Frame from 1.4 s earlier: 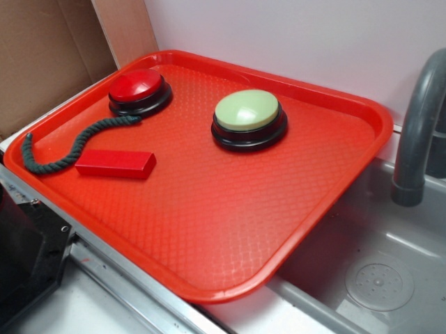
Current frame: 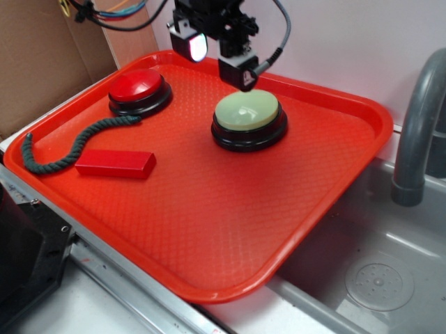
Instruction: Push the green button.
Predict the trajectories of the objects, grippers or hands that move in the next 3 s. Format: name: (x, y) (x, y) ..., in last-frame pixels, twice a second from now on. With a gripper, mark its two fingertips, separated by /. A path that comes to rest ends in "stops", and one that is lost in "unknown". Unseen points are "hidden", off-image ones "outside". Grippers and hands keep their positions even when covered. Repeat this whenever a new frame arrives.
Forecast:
robot's right gripper: (199, 60)/(238, 83) (213, 99)/(255, 116) (209, 93)/(251, 111) (178, 46)/(221, 62) (179, 38)/(220, 51) (165, 16)/(206, 29) outside/(178, 13)

